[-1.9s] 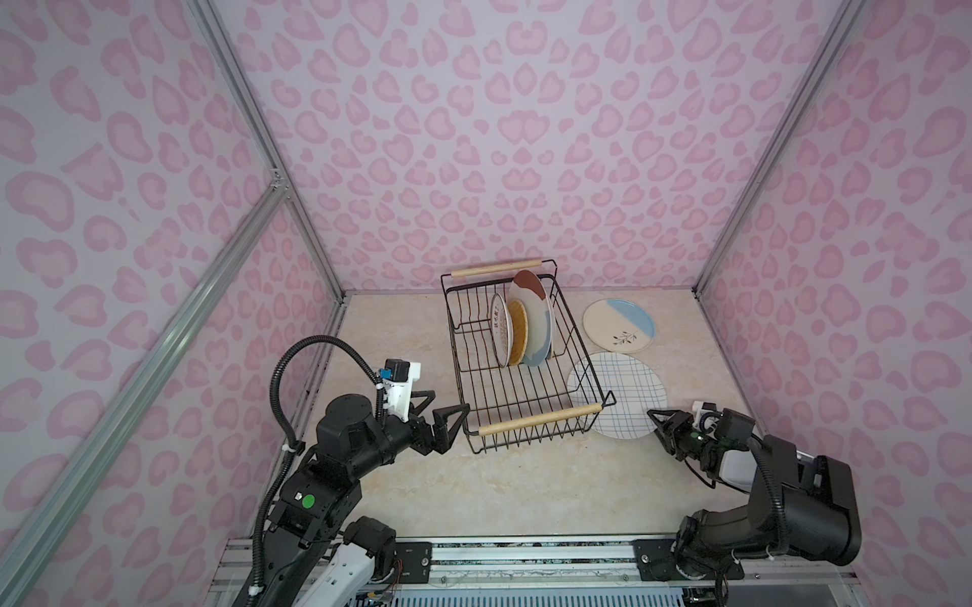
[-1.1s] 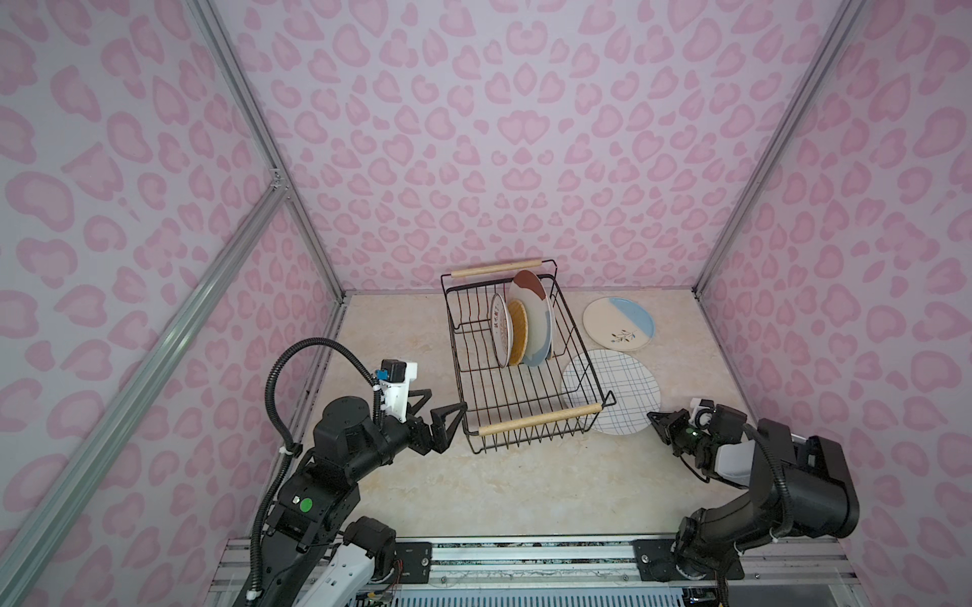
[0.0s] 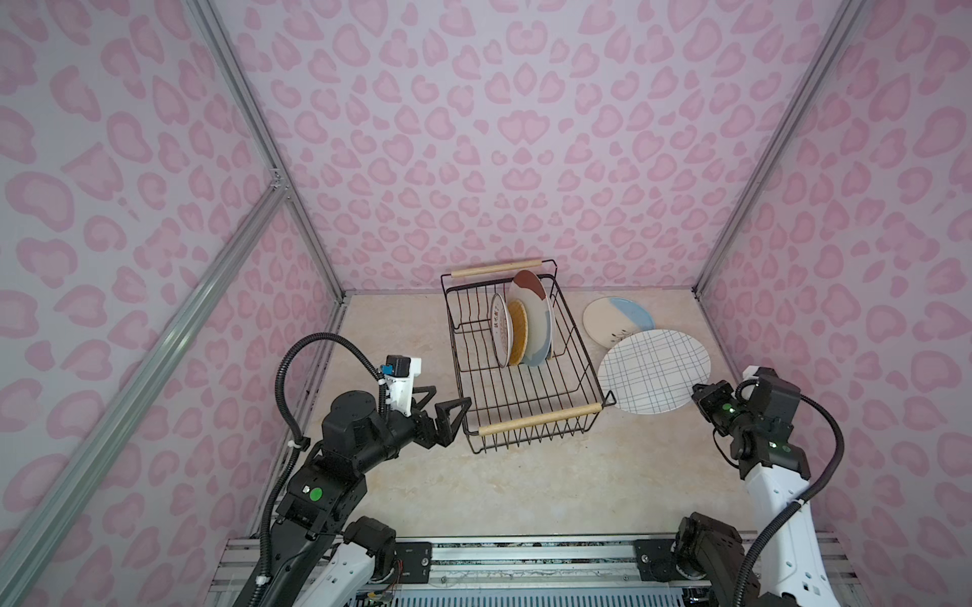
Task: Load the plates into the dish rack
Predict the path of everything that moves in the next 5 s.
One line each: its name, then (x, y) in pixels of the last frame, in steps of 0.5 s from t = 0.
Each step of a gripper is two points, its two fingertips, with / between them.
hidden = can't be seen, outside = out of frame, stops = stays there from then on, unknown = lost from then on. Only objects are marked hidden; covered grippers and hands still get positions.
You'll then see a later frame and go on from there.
white grid-patterned plate: (655, 372) (668, 337) (665, 319) (658, 320) (658, 320) (653, 323) (604, 279) (514, 262) (480, 326) (484, 329) (493, 326)
robot's left gripper: (437, 389)/(470, 400) (504, 358)/(537, 381) (586, 356)/(606, 400) (633, 351)/(641, 378) (648, 347)/(651, 356) (650, 351)/(651, 354) (611, 287)/(614, 290) (493, 266)/(497, 266) (477, 324)/(480, 324) (484, 325)/(487, 324) (489, 321)/(492, 321)
robot's right gripper: (695, 386)/(696, 387) (713, 352)/(714, 353) (714, 335)/(715, 336) (710, 335)/(710, 336) (708, 335)/(709, 337) (702, 320)/(710, 337) (687, 300)/(707, 318) (662, 324)/(684, 338) (618, 351)/(644, 357) (615, 368)/(643, 369) (614, 372)/(642, 370)

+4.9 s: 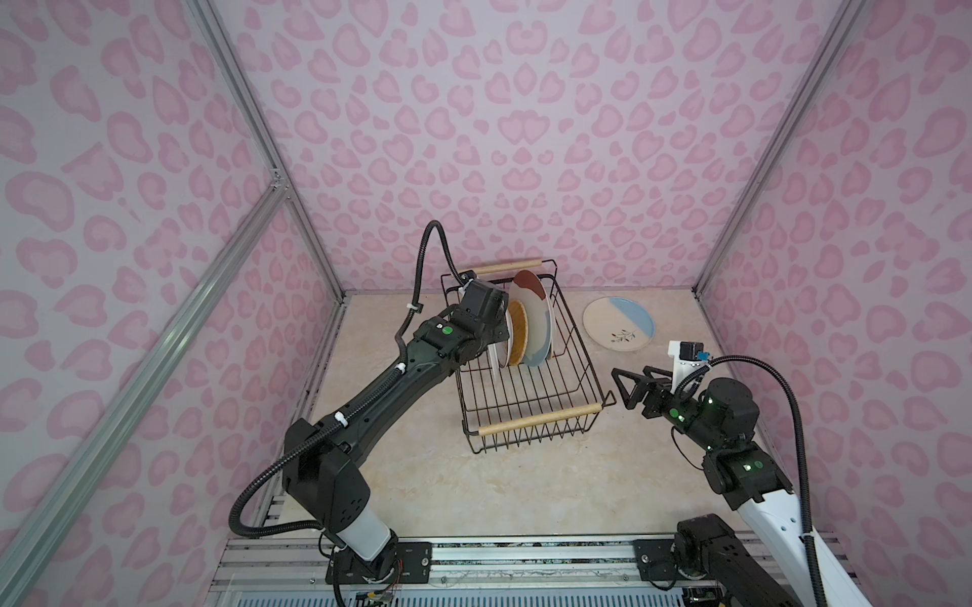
robot's left gripper: (489, 322)/(492, 321) (490, 320)/(492, 320) (493, 316)/(495, 315) (487, 317)/(497, 315) (487, 314)/(498, 311) (486, 311)/(502, 308) (482, 298)/(501, 295) (452, 310)/(495, 309) (443, 375)/(481, 389) stops
robot's right gripper: (614, 371)/(643, 369) (613, 374)/(642, 371) (613, 375)/(642, 373) (613, 376)/(642, 374) (612, 377)/(641, 376) (611, 378)/(641, 376) (613, 370)/(643, 370) (636, 348)/(666, 363) (645, 342)/(663, 364) (637, 341)/(646, 353) (637, 348)/(640, 353)

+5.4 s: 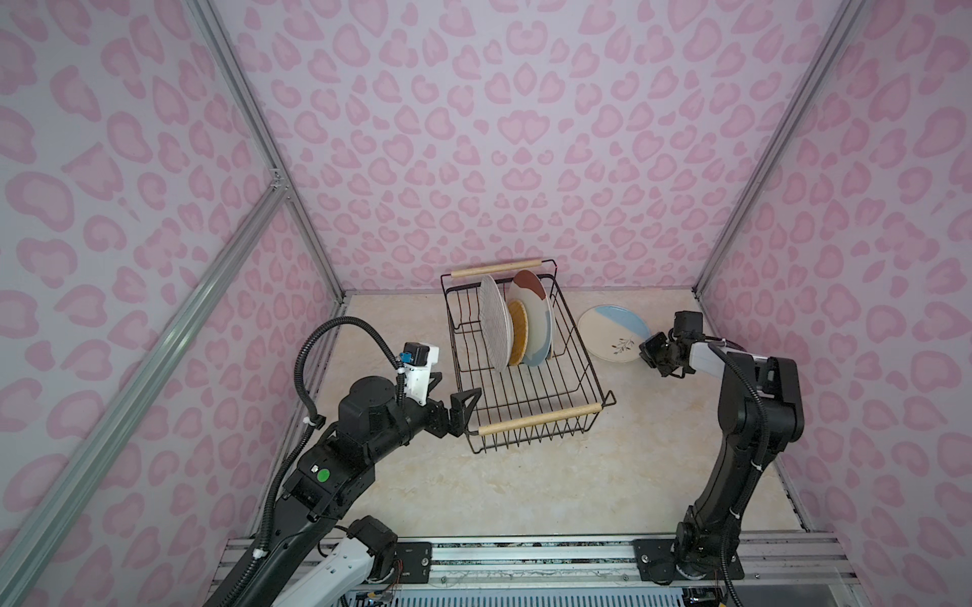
cream and blue plate: (615, 334) (642, 369) (642, 382) (640, 383) (639, 384) (639, 384) (639, 384) (639, 384) (638, 383) (632, 377) (625, 384)
black wire dish rack: (521, 358) (521, 358) (521, 358) (521, 358) (521, 358) (514, 355) (505, 352) stops
robot's left gripper: (442, 375)/(480, 391) (441, 376)/(478, 392) (443, 377)/(480, 392) (486, 381)/(520, 398) (507, 380)/(546, 397) (502, 378)/(541, 391) (509, 376)/(548, 388) (559, 374)/(599, 393) (571, 388)/(611, 411) (553, 391)/(593, 412) (551, 393)/(591, 414)
robot's right gripper: (643, 355)/(643, 356) (669, 395)/(670, 397) (672, 410)/(672, 411) (669, 411)/(669, 412) (642, 369)/(664, 386) (589, 373)/(614, 382) (582, 381)/(606, 390) (652, 369)/(679, 390) (664, 383)/(685, 400) (665, 391)/(666, 392) (660, 407)/(661, 408)

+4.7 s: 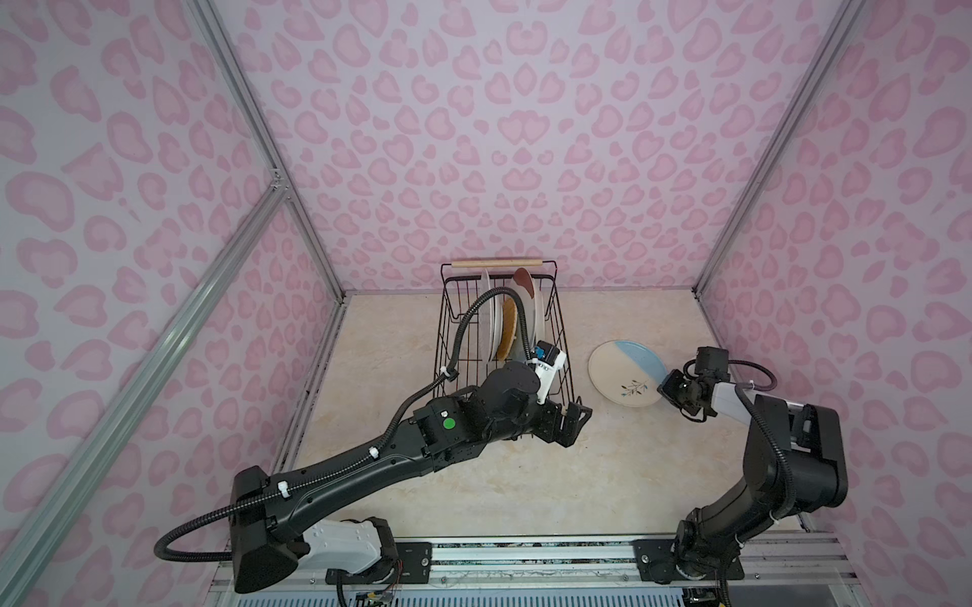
black wire dish rack: (503, 351) (503, 351) (503, 351) (503, 351) (503, 351) (503, 351) (503, 351) (499, 350) (483, 346) stops
robot's left gripper: (550, 392)/(590, 413) (554, 396)/(594, 417) (607, 417)/(648, 442) (626, 400)/(670, 414) (623, 395)/(667, 412) (635, 388)/(680, 402) (603, 355)/(644, 364) (583, 344)/(620, 353) (569, 349)/(605, 358) (585, 361)/(621, 373) (585, 372)/(618, 383)
robot's right gripper: (663, 393)/(664, 393) (660, 410)/(660, 411) (664, 406)/(665, 407) (668, 392)/(671, 397) (654, 388)/(673, 405) (650, 392)/(666, 404) (646, 389)/(667, 405) (644, 385)/(667, 402) stops

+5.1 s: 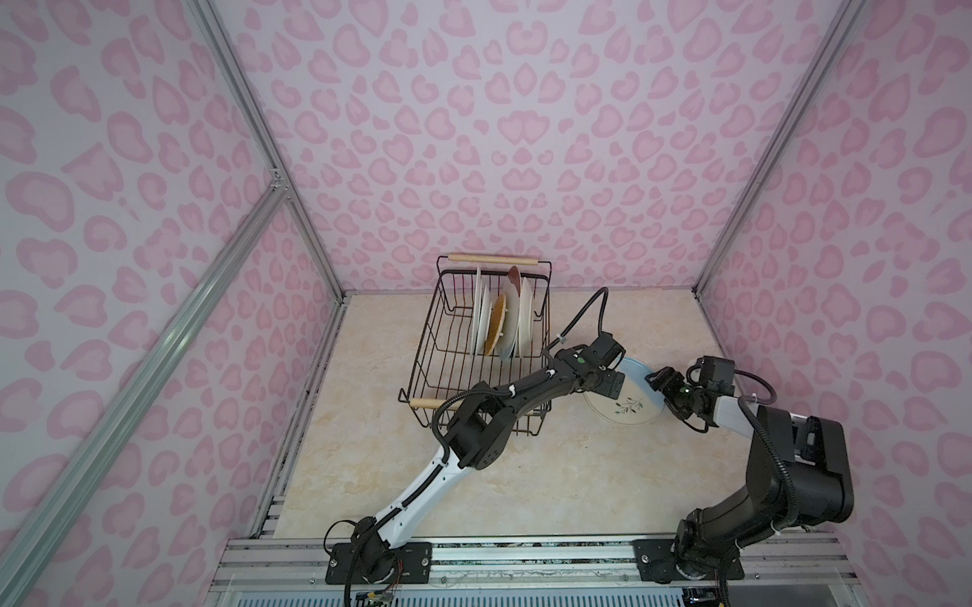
cream and blue plate: (626, 390) (623, 388) (619, 392) (620, 391) (623, 387) (629, 389) (630, 390) (631, 387) (635, 369) (630, 344) (607, 338)
robot's left gripper: (584, 373)/(617, 385) (586, 375)/(620, 385) (587, 372)/(621, 382) (589, 371)/(623, 380) (590, 374)/(624, 380) (596, 375)/(629, 383) (608, 367)/(640, 387) (604, 353)/(634, 380) (588, 315)/(625, 350) (559, 332)/(594, 375) (548, 361)/(571, 405)
robot's right gripper: (646, 379)/(663, 399) (644, 376)/(658, 395) (647, 387)/(652, 405) (644, 394)/(646, 401) (648, 388)/(649, 392) (655, 388)/(656, 391) (655, 390)/(656, 393) (656, 386)/(657, 389) (660, 377)/(662, 380) (663, 339)/(665, 343) (629, 333)/(631, 336)

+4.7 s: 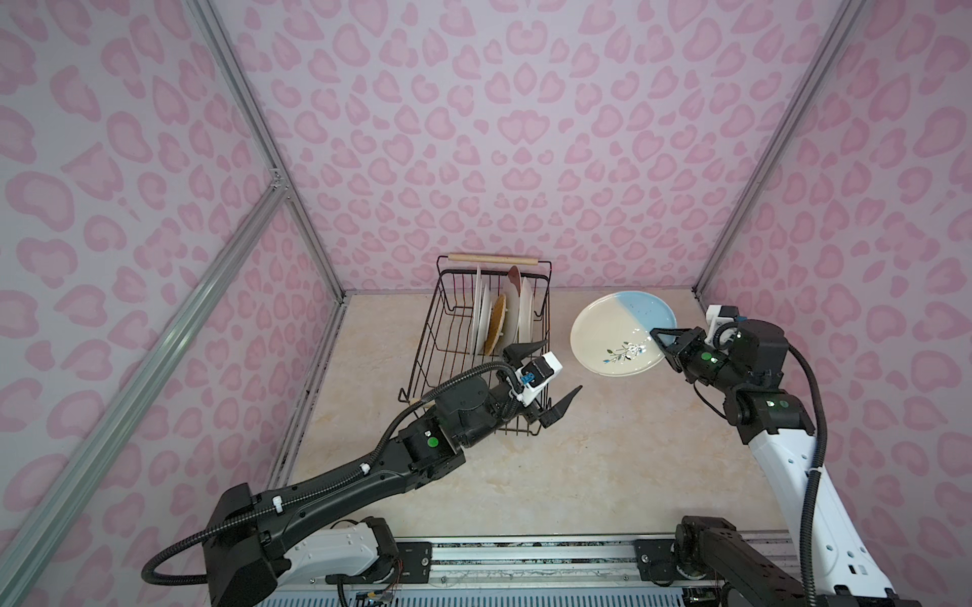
cream and blue plate: (624, 334) (596, 341) (591, 343) (593, 343) (592, 344) (584, 336) (537, 290) (471, 308) (435, 327) (445, 330) (456, 330)
black wire dish rack: (483, 346) (483, 346) (483, 346) (483, 346) (483, 346) (483, 346) (483, 346) (483, 346) (483, 346) (492, 353) (503, 361)
robot's left gripper: (548, 343)/(580, 387) (558, 369)/(572, 408) (580, 375)/(585, 395) (586, 369)/(588, 377) (587, 369)/(589, 375) (583, 360)/(586, 366) (537, 309)/(545, 314) (446, 314)/(454, 316) (432, 331)/(439, 332) (436, 329)/(443, 329) (456, 328)/(462, 327)
robot's right gripper: (652, 331)/(654, 334) (622, 337)/(624, 340) (620, 337)/(621, 341) (620, 340)/(622, 343) (620, 337)/(623, 343) (618, 312)/(628, 333) (631, 324)/(651, 338) (566, 363)/(593, 366) (538, 373)/(560, 373) (558, 374)/(560, 374) (566, 380)/(568, 380)

